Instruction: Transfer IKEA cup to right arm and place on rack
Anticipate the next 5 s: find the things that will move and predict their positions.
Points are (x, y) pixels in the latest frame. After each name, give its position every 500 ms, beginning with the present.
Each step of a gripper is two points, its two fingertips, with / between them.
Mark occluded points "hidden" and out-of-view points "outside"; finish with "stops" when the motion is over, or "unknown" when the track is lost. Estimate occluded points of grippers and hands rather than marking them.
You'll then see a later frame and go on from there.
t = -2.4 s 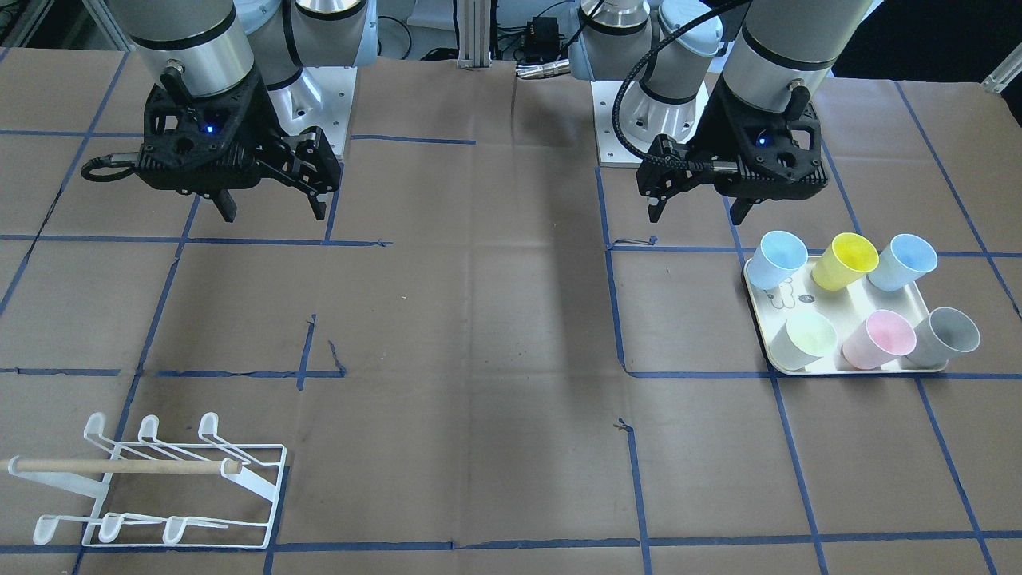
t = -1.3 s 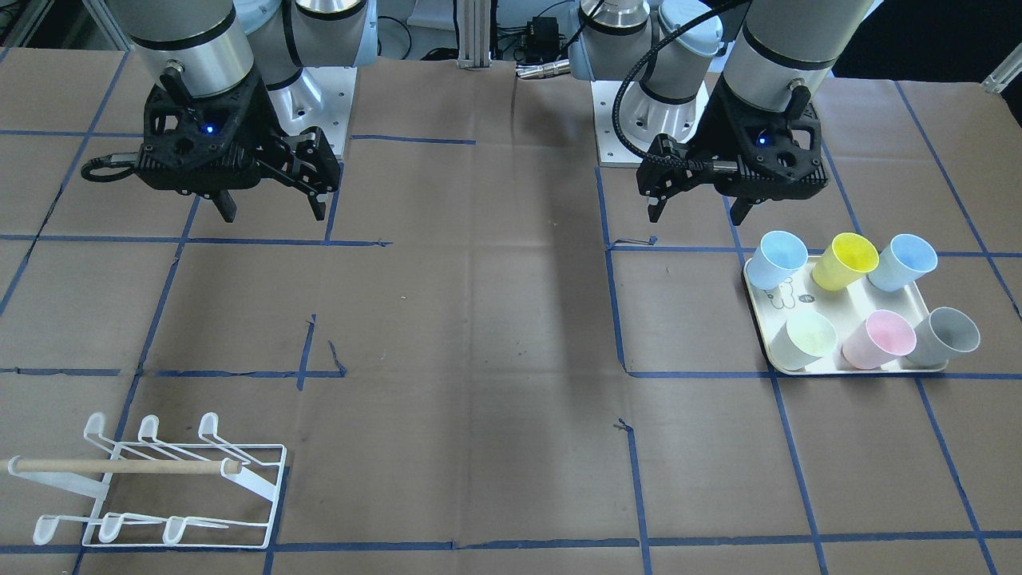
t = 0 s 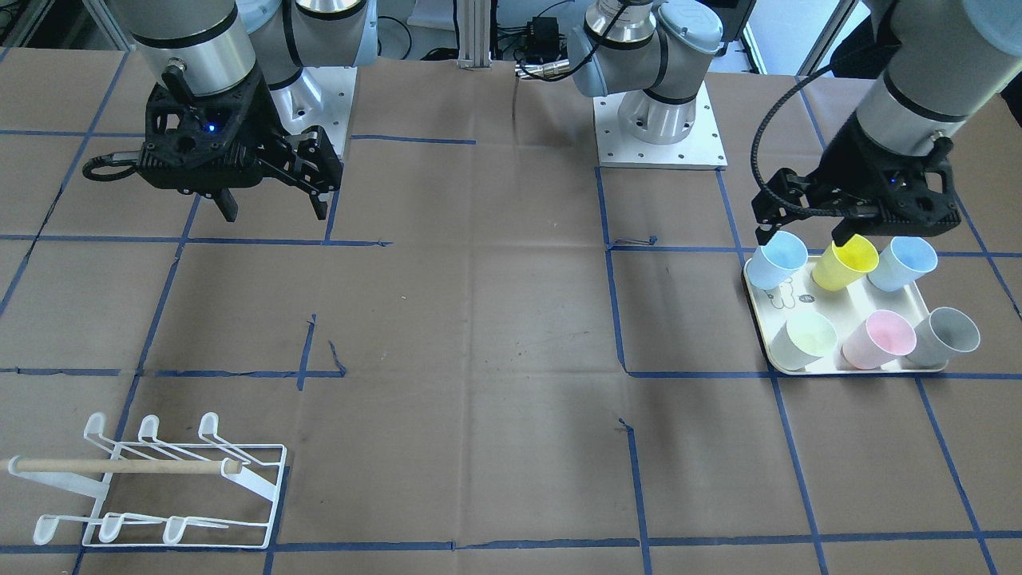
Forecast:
white cup: (802, 339) (802, 339) (802, 339) (802, 339) (802, 339) (804, 340) (817, 343) (870, 315) (848, 315) (735, 343) (625, 334)
robot's left gripper: (829, 242)/(760, 241) (857, 296)/(793, 294) (823, 323)/(765, 322) (805, 326)/(751, 325) (811, 335)/(757, 335) (808, 337)/(775, 337) (803, 332)/(802, 332) (861, 303)/(859, 303) (837, 296)/(836, 296) (729, 312)/(727, 312) (625, 302)/(623, 301)
robot's right gripper: (320, 213)/(239, 215) (320, 220)/(239, 222) (333, 276)/(253, 274) (366, 308)/(299, 303) (378, 311)/(337, 316) (401, 248)/(387, 278) (411, 236)/(404, 267) stops

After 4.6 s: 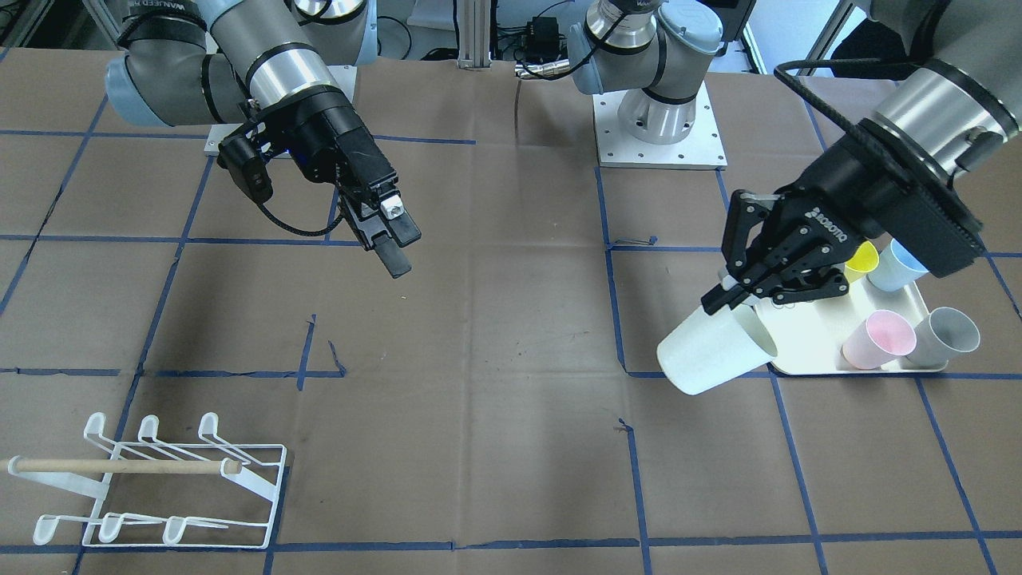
white cup: (715, 348) (606, 331) (532, 309) (490, 282) (466, 266) (465, 266) (465, 265) (467, 264) (467, 264) (464, 264) (410, 302)
robot's left gripper: (709, 312)/(708, 310) (608, 298)/(606, 297) (511, 255)/(510, 253) (470, 231)/(469, 229) (465, 227)/(463, 225) (464, 226)/(463, 225) (464, 226)/(463, 224) (464, 226)/(463, 224) (468, 231)/(463, 223) (506, 258)/(464, 205) (590, 287)/(533, 224)
robot's right gripper: (410, 243)/(403, 271) (406, 240)/(401, 268) (379, 221)/(379, 249) (374, 234)/(387, 249) (396, 253)/(408, 260) (427, 268)/(435, 269) (448, 279)/(453, 279) (455, 283)/(459, 282) (459, 284)/(462, 283) (456, 286)/(459, 286) (411, 316)/(415, 318)

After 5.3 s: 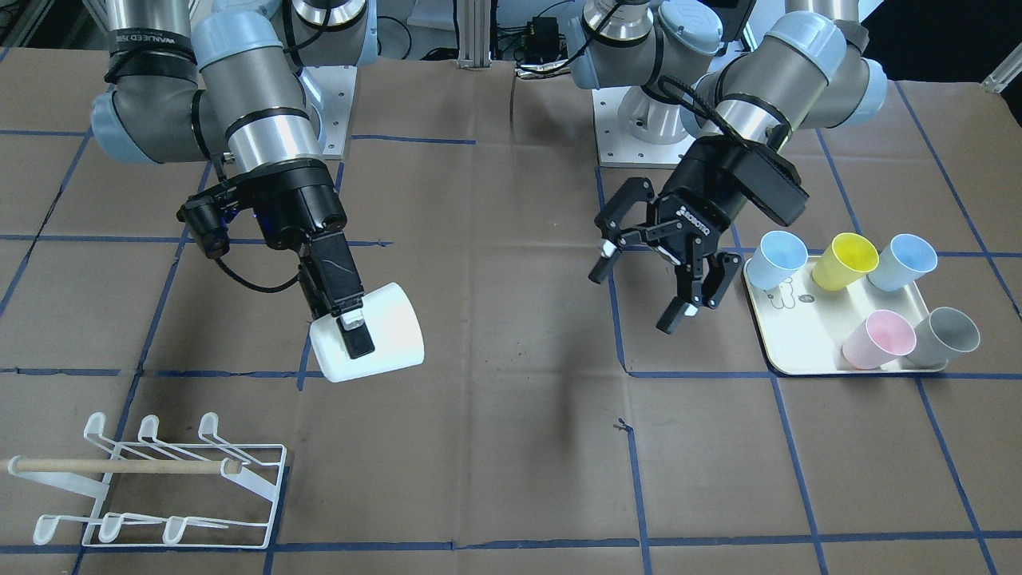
white cup: (367, 332) (257, 395) (190, 447) (162, 491) (133, 534) (148, 540) (169, 541) (182, 540) (184, 536) stops
robot's left gripper: (655, 328)/(593, 282) (736, 345)/(669, 342) (745, 256)/(672, 261) (735, 233)/(658, 227) (753, 218)/(678, 216) (802, 197)/(736, 196) (839, 180)/(779, 177) (825, 215)/(770, 213) (795, 241)/(744, 239) (783, 249)/(735, 247) (781, 248)/(748, 247)
robot's right gripper: (364, 351)/(355, 357) (263, 412)/(228, 415) (170, 470)/(110, 467) (146, 519)/(74, 516) (148, 559)/(79, 556) (162, 561)/(96, 558) (178, 550)/(115, 547) (190, 542)/(106, 537) (178, 535)/(89, 531) (165, 464)/(66, 464) (222, 357)/(136, 369)

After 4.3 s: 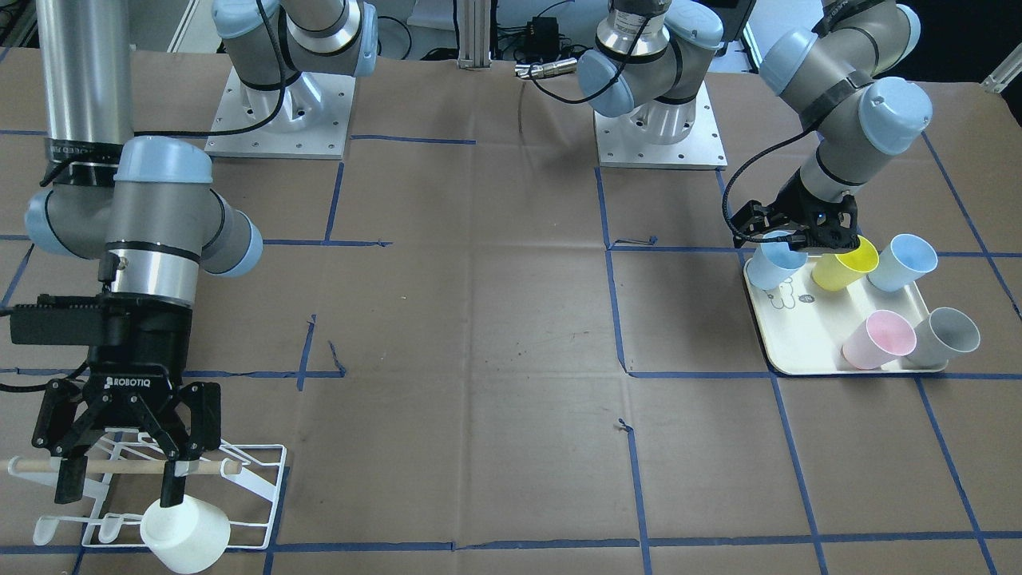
light blue cup: (776, 259) (780, 260) (784, 260) (856, 268) (919, 287) (867, 341) (715, 328) (608, 309) (548, 286) (539, 280) (531, 275)
robot's left gripper: (786, 246)/(737, 244) (785, 248)/(739, 247) (774, 249)/(764, 249) (827, 252)/(825, 252) (902, 264)/(900, 264) (851, 323)/(849, 322) (700, 311)/(698, 309) (575, 270)/(573, 268) (538, 255)/(536, 254) (520, 245)/(519, 244) (520, 245)/(518, 243)
robot's right gripper: (166, 504)/(72, 502) (189, 397)/(94, 402) (281, 320)/(215, 347) (342, 285)/(313, 323) (347, 285)/(342, 314) (344, 285)/(353, 309) (340, 289)/(359, 308) (370, 272)/(387, 292) (373, 247)/(391, 270) (414, 247)/(424, 263) (453, 249)/(451, 262)

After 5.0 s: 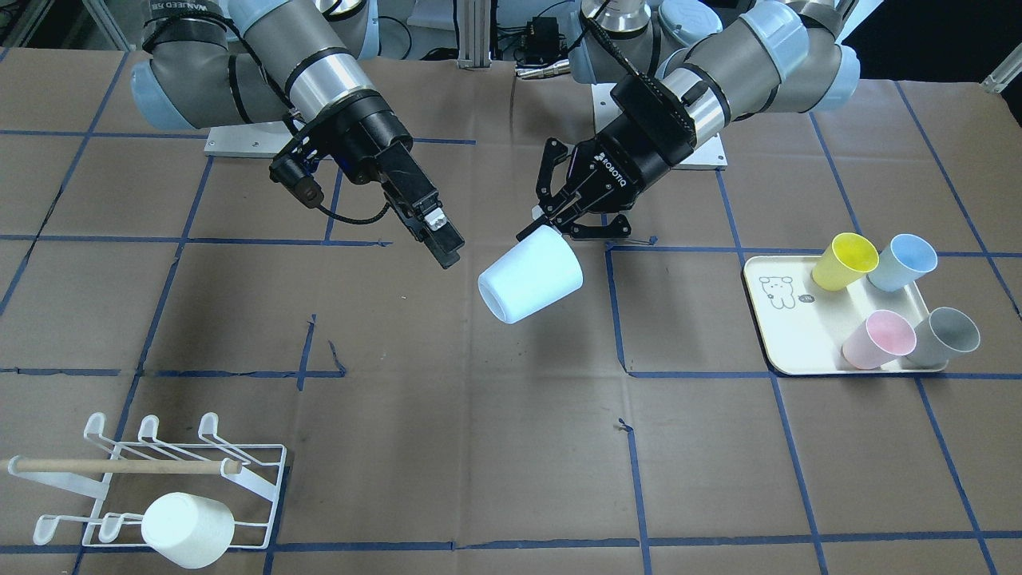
light blue cup: (530, 275) (530, 275) (530, 275) (530, 275) (531, 274) (533, 272) (475, 297) (389, 335) (303, 372) (204, 415) (100, 459)
robot's left gripper: (520, 245)/(518, 243) (520, 245)/(519, 243) (520, 244)/(519, 243) (520, 244)/(519, 242) (520, 244)/(519, 242) (523, 246)/(518, 240) (558, 261)/(516, 211) (687, 288)/(619, 234) (766, 322)/(692, 297) (768, 318)/(690, 314) (745, 241)/(667, 238)
robot's right gripper: (455, 249)/(452, 262) (489, 254)/(477, 266) (505, 266)/(489, 276) (528, 281)/(509, 290) (536, 290)/(517, 296) (538, 292)/(522, 298) (537, 295)/(521, 300) (466, 336)/(457, 340) (320, 392)/(307, 400) (171, 437)/(146, 440) (58, 473)/(8, 469)

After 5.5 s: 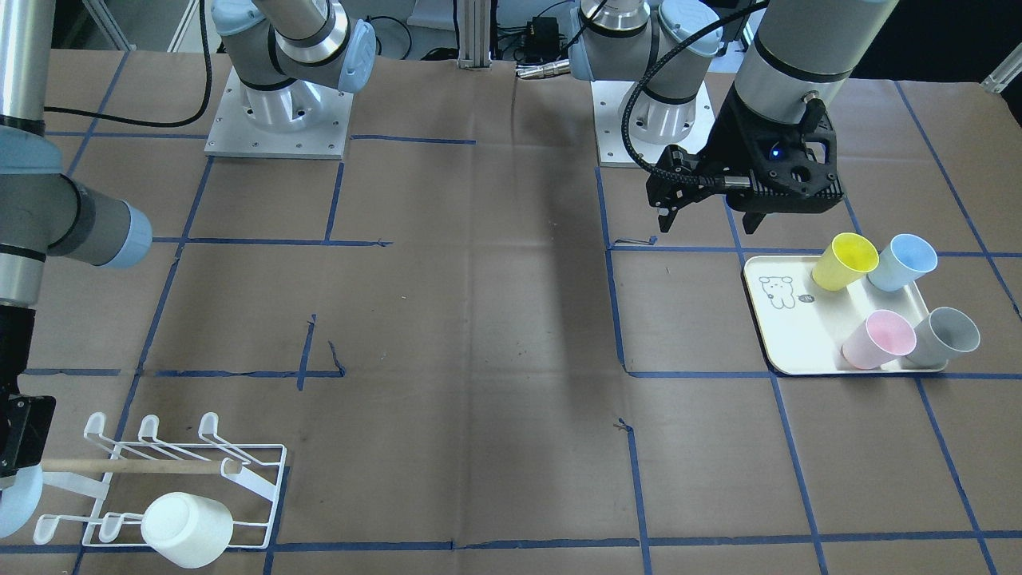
light blue cup: (2, 502) (12, 512) (22, 523) (36, 531) (58, 533) (73, 535) stops
robot's right gripper: outside outside (9, 557)/outside (26, 553)/outside (35, 546)/outside outside (47, 468)/outside (152, 389)/(69, 390) (200, 249)/(119, 247) (242, 167)/(158, 165) (275, 160)/(193, 159)

